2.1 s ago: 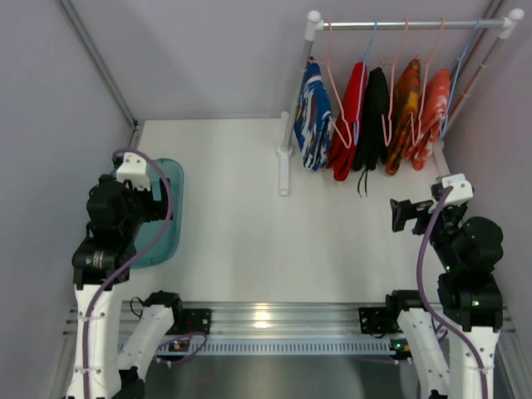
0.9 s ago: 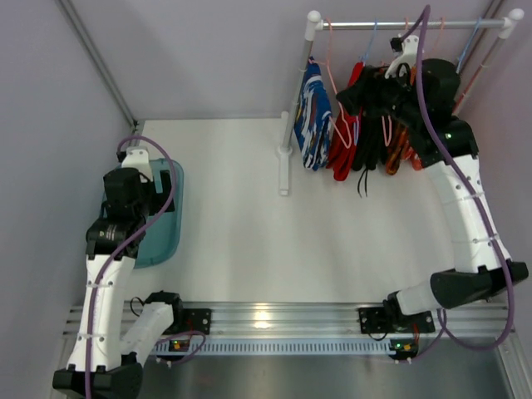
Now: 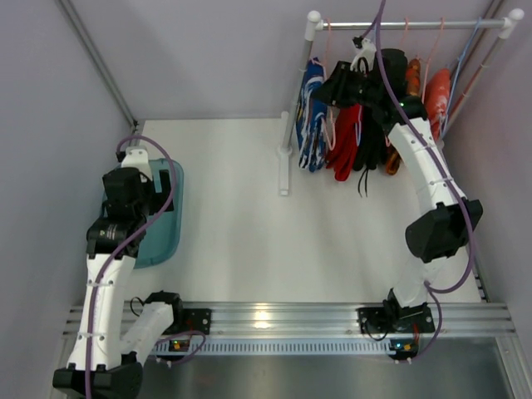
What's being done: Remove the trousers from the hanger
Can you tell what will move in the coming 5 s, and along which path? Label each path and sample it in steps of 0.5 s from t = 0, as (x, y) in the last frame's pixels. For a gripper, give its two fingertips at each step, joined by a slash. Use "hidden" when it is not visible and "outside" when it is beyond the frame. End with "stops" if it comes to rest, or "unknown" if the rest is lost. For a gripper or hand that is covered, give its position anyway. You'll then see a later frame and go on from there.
blue patterned trousers: (312, 118) (307, 116) (305, 116) (317, 114) (328, 117) (334, 126) (337, 141) (337, 157) (317, 178) (296, 201) (298, 198)
pink wire hanger: (325, 91) (322, 89) (322, 85) (337, 79) (354, 85) (369, 99) (372, 120) (373, 144) (347, 162) (328, 167) (323, 172)
robot's left gripper: (129, 197)/(165, 194) (133, 197)/(168, 194) (136, 197)/(171, 194) (138, 194)/(172, 191) (145, 188)/(179, 186) (163, 181)/(195, 185) (178, 168)/(207, 176) (204, 149)/(232, 166) (239, 131)/(263, 160) (282, 121)/(303, 152) (304, 138)/(304, 138)
robot's right gripper: (310, 96)/(315, 96) (313, 93)/(313, 93) (311, 83)/(311, 83) (328, 74)/(328, 74) (340, 66)/(340, 66) (355, 90)/(355, 90) (364, 110)/(364, 110) (365, 140)/(365, 140) (336, 160)/(336, 160) (315, 166)/(315, 166) (310, 170)/(310, 170)

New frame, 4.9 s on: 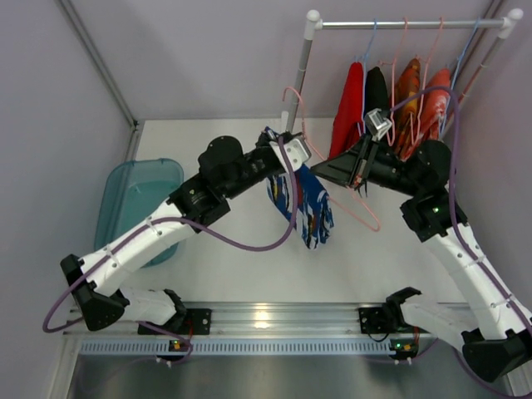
blue patterned trousers: (300, 193) (292, 220) (288, 210) (285, 157) (305, 101) (266, 107) (244, 113) (251, 114) (259, 115) (255, 115) (254, 123)
pink wire hanger: (324, 168) (317, 191) (313, 201) (309, 140) (312, 92) (275, 89) (259, 91) (260, 91) (262, 91) (262, 91) (258, 100)
robot's left gripper: (303, 135)/(303, 136) (304, 155)/(305, 156) (302, 162)/(302, 166) (244, 135)/(271, 169) (218, 161)/(248, 185) (224, 186)/(252, 204) (221, 163)/(248, 172) (220, 158)/(250, 170) (221, 166)/(250, 180) (226, 170)/(254, 185) (226, 155)/(251, 166)
robot's right gripper: (311, 169)/(311, 169) (297, 190)/(297, 191) (290, 201)/(290, 201) (286, 141)/(286, 141) (286, 78)/(286, 78) (248, 81)/(248, 81) (234, 89)/(234, 89) (234, 89)/(234, 89) (234, 89)/(234, 89) (234, 89)/(234, 89) (231, 98)/(231, 98)

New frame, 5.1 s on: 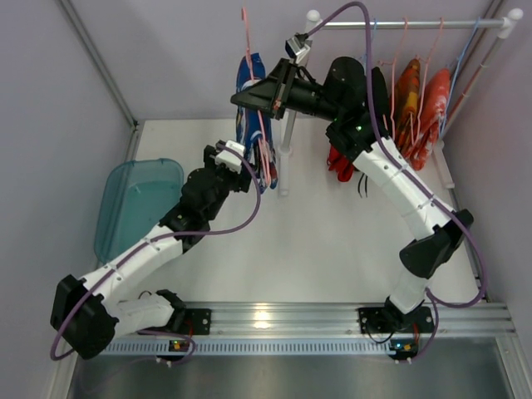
blue patterned trousers: (254, 125) (249, 135) (244, 146) (231, 151) (180, 123) (60, 175) (52, 248) (67, 236) (98, 220) (135, 218) (150, 218)
pink wire hanger: (258, 101) (255, 111) (252, 121) (263, 150) (276, 169) (285, 169) (284, 173) (282, 177) (287, 173) (291, 173) (301, 173)
teal plastic bin: (140, 213) (140, 213) (140, 213) (140, 213) (140, 213) (140, 213) (140, 213) (140, 213) (141, 214) (148, 218) (149, 219)
robot's left gripper: (227, 153)/(251, 163) (233, 131)/(253, 139) (239, 137)/(242, 139) (211, 117)/(214, 118) (155, 82)/(159, 82) (30, 152)/(35, 149) (29, 227)/(32, 224) (54, 206)/(57, 204) (111, 184)/(114, 183) (147, 186)/(166, 188) (157, 180)/(186, 185)
robot's right gripper: (230, 99)/(230, 99) (227, 114)/(227, 114) (233, 121)/(233, 121) (255, 155)/(255, 155) (265, 169)/(265, 169) (269, 169)/(269, 169) (269, 174)/(269, 174) (266, 178)/(266, 178) (271, 174)/(271, 174) (275, 174)/(275, 174) (283, 175)/(283, 175)

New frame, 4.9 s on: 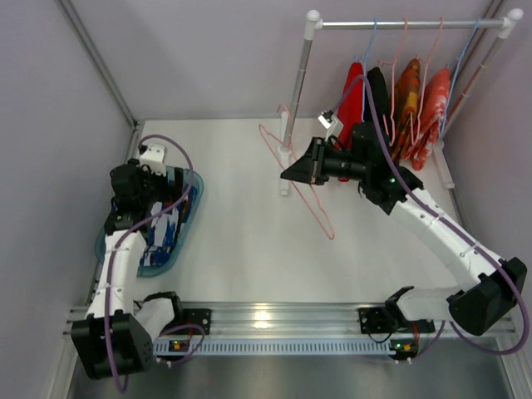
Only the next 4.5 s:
pink wire hanger: (297, 173) (314, 173) (342, 178) (350, 176) (358, 172) (347, 115) (330, 83) (324, 85) (323, 86) (320, 81)
robot's left gripper: (156, 177)/(185, 183) (184, 179)/(205, 189) (196, 206)/(208, 210) (183, 203)/(194, 206) (173, 181)/(200, 187) (170, 146)/(202, 151) (168, 161)/(200, 163) (169, 168)/(200, 170) (176, 171)/(206, 176) (187, 156)/(216, 163)
robot's right gripper: (282, 174)/(282, 174) (298, 175)/(298, 175) (325, 175)/(325, 175) (333, 172)/(333, 172) (344, 168)/(344, 168) (333, 110)/(333, 110) (313, 76)/(313, 76) (309, 78)/(309, 78) (306, 87)/(321, 97) (346, 109)/(368, 108)

